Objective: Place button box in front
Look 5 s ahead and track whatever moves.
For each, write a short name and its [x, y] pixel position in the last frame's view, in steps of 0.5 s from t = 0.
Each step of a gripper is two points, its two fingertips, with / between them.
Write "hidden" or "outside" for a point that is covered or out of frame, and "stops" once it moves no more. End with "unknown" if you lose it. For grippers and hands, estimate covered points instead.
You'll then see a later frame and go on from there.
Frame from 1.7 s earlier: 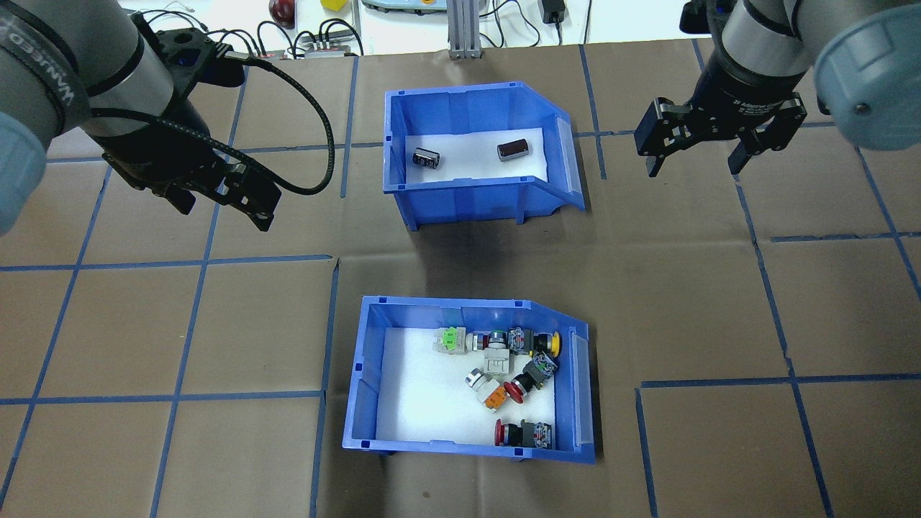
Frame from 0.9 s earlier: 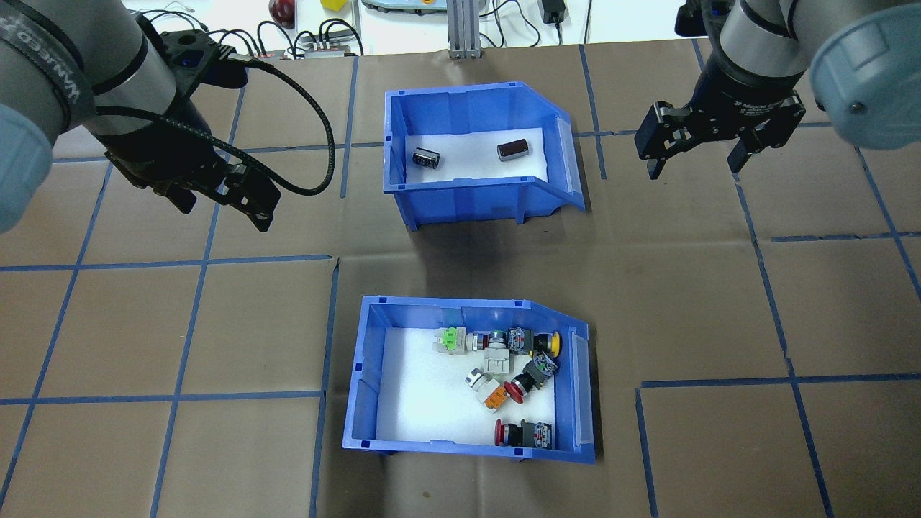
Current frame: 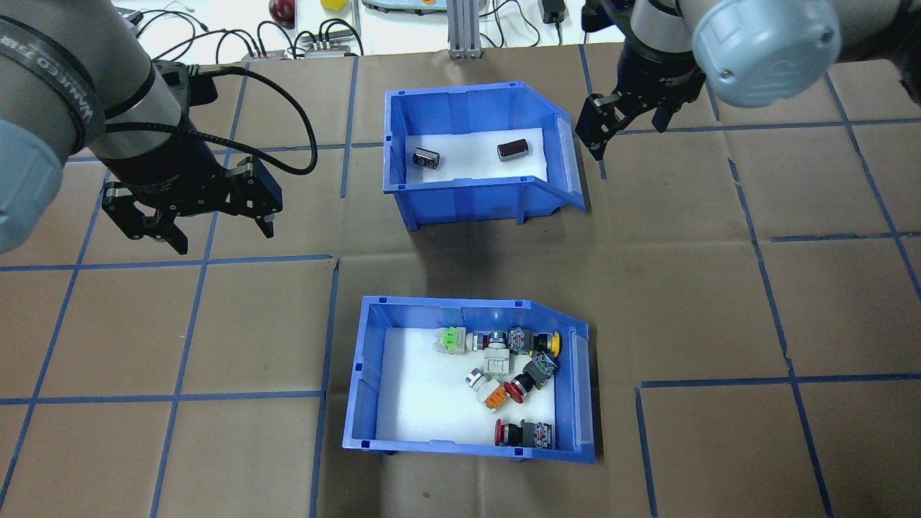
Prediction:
blue bin with push buttons: [471, 378] [471, 378] [471, 378] [471, 378] [471, 378] [471, 378] [471, 380] [472, 373] [457, 323] [423, 249] [463, 178]
blue bin with black capacitors: [482, 154] [482, 154] [482, 154] [482, 154] [482, 154] [482, 154] [481, 150] [486, 132] [542, 93] [643, 72] [706, 109]
robot's left gripper: [188, 245]/[267, 232] [226, 308]/[295, 265] [279, 416]/[322, 345] [362, 453]/[385, 379] [430, 470]/[446, 399] [432, 496]/[449, 432] [441, 478]/[447, 450] [450, 453]/[450, 453] [439, 394]/[439, 394] [405, 312]/[405, 312] [447, 218]/[447, 218]
robot's right gripper: [597, 154]/[656, 129] [523, 144]/[559, 103] [471, 154]/[482, 105] [463, 190]/[463, 143] [464, 208]/[463, 165] [462, 200]/[462, 186] [461, 192]/[461, 187] [461, 175]/[461, 170] [520, 128]/[520, 124] [626, 114]/[626, 110] [714, 153]/[713, 148]

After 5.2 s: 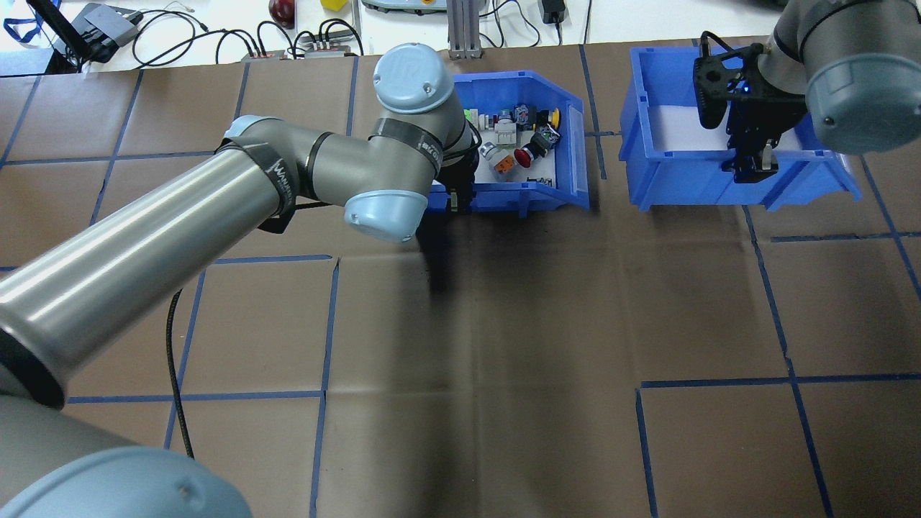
blue bin with black capacitors: [735, 127] [739, 162] [742, 192] [737, 218] [729, 243] [730, 255] [734, 268] [716, 281] [669, 292] [604, 299] [539, 321]
robot's left gripper: [471, 196]/[471, 195] [483, 188]/[483, 187] [479, 197]/[479, 195] [474, 201]/[475, 199] [467, 215]/[472, 181] [460, 212]/[467, 164] [412, 196]/[433, 145] [306, 208]/[365, 170] [231, 237]/[305, 229] [200, 238]/[272, 247] [188, 235]/[259, 243]
robot's right gripper: [727, 174]/[726, 170] [738, 215]/[736, 210] [747, 247]/[746, 242] [748, 278]/[746, 273] [746, 304]/[744, 299] [746, 317]/[744, 312] [739, 331]/[737, 325] [717, 348]/[716, 341] [661, 363]/[660, 357] [586, 372]/[585, 365] [514, 392]/[514, 385]

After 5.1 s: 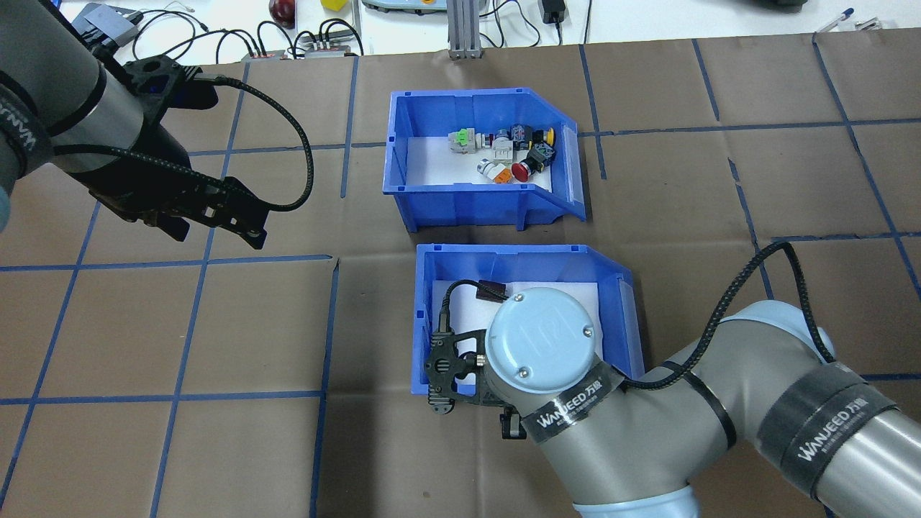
robot's left gripper: [186, 234]/[257, 242] [159, 217]/[234, 229] [163, 213]/[237, 225] [181, 207]/[253, 219] [187, 208]/[260, 221] stops
robot's right gripper: [507, 394]/[507, 388] [493, 399]/[493, 392] [505, 406]/[505, 376] [504, 423]/[503, 356] [511, 402]/[512, 332] [581, 309]/[604, 245] [632, 234]/[688, 191] [640, 189]/[716, 179] [638, 170]/[717, 169] [644, 180]/[724, 181] [647, 179]/[727, 179]

